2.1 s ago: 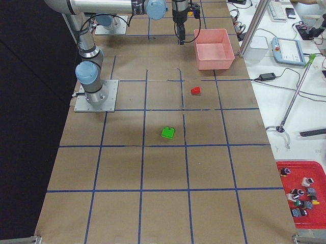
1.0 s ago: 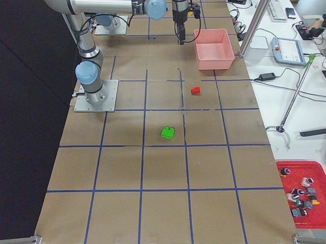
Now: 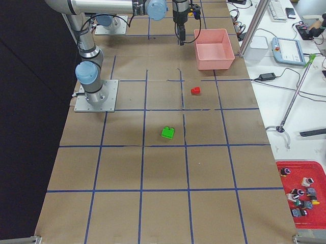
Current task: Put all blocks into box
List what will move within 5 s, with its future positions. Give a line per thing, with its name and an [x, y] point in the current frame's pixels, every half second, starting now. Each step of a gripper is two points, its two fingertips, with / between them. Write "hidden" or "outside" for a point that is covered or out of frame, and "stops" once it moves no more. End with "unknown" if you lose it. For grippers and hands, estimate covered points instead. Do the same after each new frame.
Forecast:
robot's left gripper: outside outside outside outside outside outside outside/[165, 1] [161, 3]/[166, 7] [162, 6]/[167, 10] [161, 8]/[166, 12] [162, 9]/[165, 12]
robot's right gripper: [180, 36]/[182, 45] [180, 36]/[182, 46] [181, 37]/[182, 47] [181, 39]/[183, 48] [173, 43]/[177, 53] [173, 58]/[178, 69] [168, 91]/[172, 105] [164, 107]/[166, 120] [165, 116]/[163, 129] [167, 124]/[165, 138] [167, 126]/[165, 139]

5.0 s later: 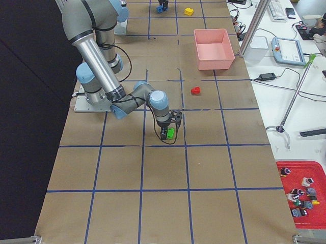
green block: [169, 133] [169, 134] [169, 134] [174, 129] [184, 120] [196, 100] [199, 82] [203, 65] [212, 48] [216, 41] [218, 38]
blue block: [162, 8] hidden hidden hidden [198, 3] [205, 21] [208, 34] [210, 46] stops
robot's left gripper: [162, 9]/[165, 12] [164, 1]/[167, 4] outside outside [197, 1]/[197, 5] [207, 27]/[208, 31] [211, 34]/[212, 40] [210, 19]/[212, 26] outside outside outside
robot's right gripper: [167, 126]/[165, 139] [168, 128]/[166, 141] [168, 131]/[166, 140] [170, 131]/[168, 140] [181, 120]/[181, 128] [196, 93]/[200, 100] [199, 73]/[204, 79] [200, 64]/[206, 70] [208, 48]/[215, 53] [212, 38]/[218, 43] [214, 34]/[221, 39]

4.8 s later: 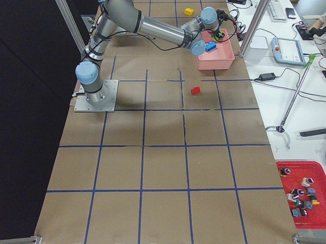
green block: [219, 35] [216, 43] [213, 52] [212, 55] stops
red block: [196, 90] [196, 90] [196, 90] [196, 90] [196, 90] [195, 91] [195, 91] [195, 91] [200, 86] [206, 75] [214, 55]
robot's left gripper: outside outside outside [193, 5]/[188, 9] [193, 9]/[188, 13] [192, 13]/[188, 16] [192, 13]/[189, 16] [194, 11]/[191, 13] outside/[199, 3] [209, 4]/[208, 8] [212, 25]/[213, 29]
robot's right gripper: [213, 34]/[220, 39] [213, 33]/[223, 39] [217, 41]/[226, 50] [211, 64]/[217, 73] [201, 77]/[205, 86] [195, 85]/[198, 94] [194, 87]/[197, 96] [195, 88]/[197, 97] [197, 90]/[198, 94] [207, 76]/[208, 79] [214, 53]/[216, 57]

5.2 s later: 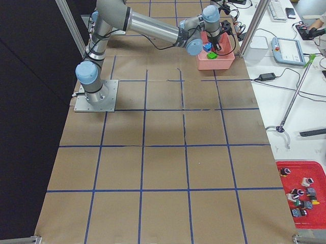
red block: [216, 47] [216, 46] hidden [201, 53] stops
robot's left gripper: [212, 32]/[214, 35] [211, 30]/[214, 35] [207, 9]/[210, 14] outside/[193, 0] outside outside outside stops
robot's right gripper: [215, 48]/[217, 52] [216, 45]/[218, 50] [214, 38]/[218, 49] [214, 38]/[218, 50] [216, 36]/[221, 46] [207, 36]/[212, 47] [189, 37]/[194, 47] [168, 34]/[169, 44] [156, 39]/[156, 48] stops

